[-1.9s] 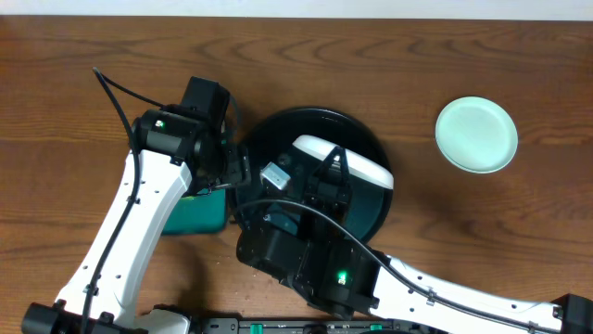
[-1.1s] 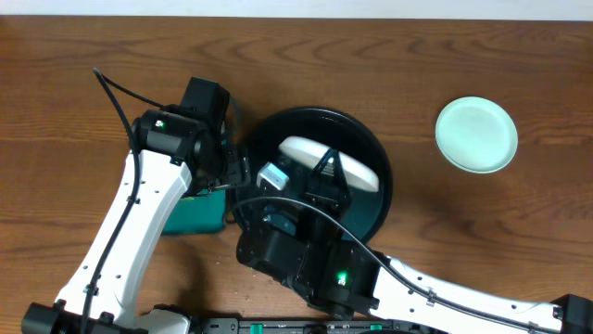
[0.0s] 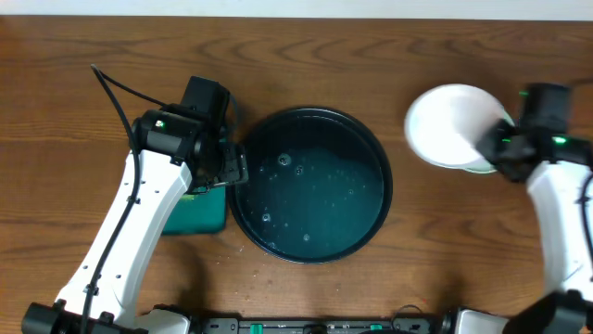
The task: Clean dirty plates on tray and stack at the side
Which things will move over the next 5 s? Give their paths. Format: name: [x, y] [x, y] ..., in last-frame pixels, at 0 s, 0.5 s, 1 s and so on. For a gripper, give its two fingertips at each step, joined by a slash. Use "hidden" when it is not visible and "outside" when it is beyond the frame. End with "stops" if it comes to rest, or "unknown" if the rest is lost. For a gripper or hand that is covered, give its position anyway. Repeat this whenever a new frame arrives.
white plate: [456, 126] [475, 137] [482, 140] [480, 138] [480, 138] [480, 137] [475, 131] stops
robot's right gripper: [497, 152]/[497, 152] [516, 168]/[516, 168] [505, 143]/[520, 162] [516, 164]/[516, 164] [507, 176]/[507, 176] [505, 171]/[505, 171] [496, 165]/[496, 166] [461, 133]/[498, 155] [443, 193]/[487, 203] [442, 210]/[493, 209] [414, 207]/[473, 172]

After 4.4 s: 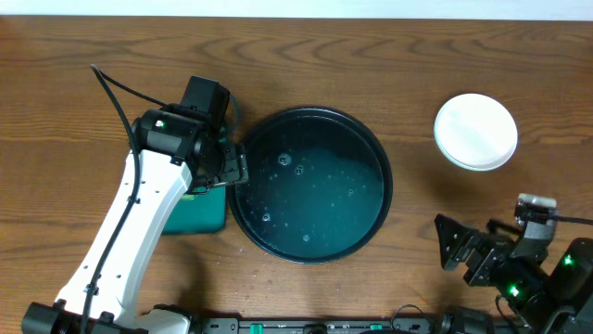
robot's right gripper: [440, 215]/[488, 220] [418, 200]/[478, 166] [400, 204]/[452, 178] [412, 193]/[462, 183] [427, 189]/[479, 189] [427, 190]/[479, 188] [444, 188]/[497, 191] [439, 189]/[492, 190] [444, 187]/[496, 192] stops

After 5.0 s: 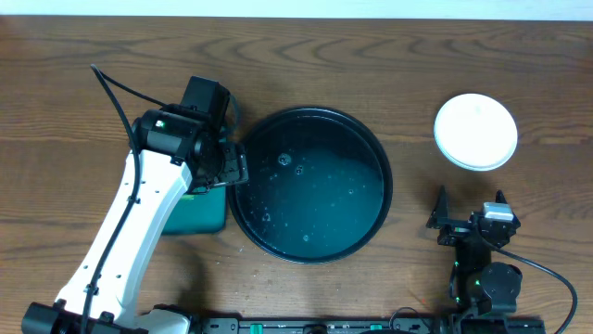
robot's left gripper: [200, 179]/[241, 174] [203, 165]/[243, 168] [223, 67]/[264, 86] [183, 21]/[239, 46] [114, 86]/[179, 102] [128, 154]/[183, 161] [145, 174]/[191, 177] [155, 179]/[197, 181] [162, 190]/[201, 189] stops

